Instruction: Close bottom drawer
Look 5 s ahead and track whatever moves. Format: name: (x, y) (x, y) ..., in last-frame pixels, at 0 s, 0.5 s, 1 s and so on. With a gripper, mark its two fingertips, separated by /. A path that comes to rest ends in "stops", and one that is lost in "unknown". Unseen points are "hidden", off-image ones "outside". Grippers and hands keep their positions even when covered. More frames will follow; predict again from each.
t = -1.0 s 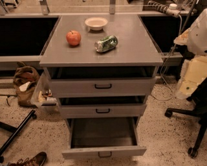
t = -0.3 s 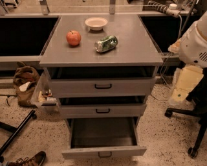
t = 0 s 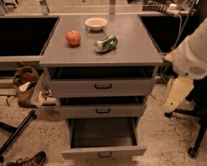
white robot gripper with yellow fingers: (165, 58)/(166, 112) (155, 83)/(150, 125) (148, 100)/(139, 132) (145, 101)/(136, 135) (139, 109)/(132, 142) (133, 117)/(128, 148) (130, 122)/(127, 154) (129, 127)/(127, 157) (129, 137)/(127, 165) (127, 144)/(126, 165) (127, 145)/(126, 165)

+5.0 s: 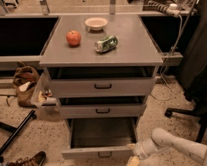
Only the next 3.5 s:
grey drawer with black handle: (104, 137) (104, 137) (104, 136) (104, 136) (104, 136) (104, 132) (104, 129) (103, 127)
white robot gripper with yellow fingers: (127, 145)/(126, 165) (125, 149)/(125, 165) (125, 151)/(126, 165) (125, 152)/(126, 165) (121, 150)/(124, 165) (120, 146)/(121, 163) (118, 141)/(119, 160) (117, 138)/(118, 158)

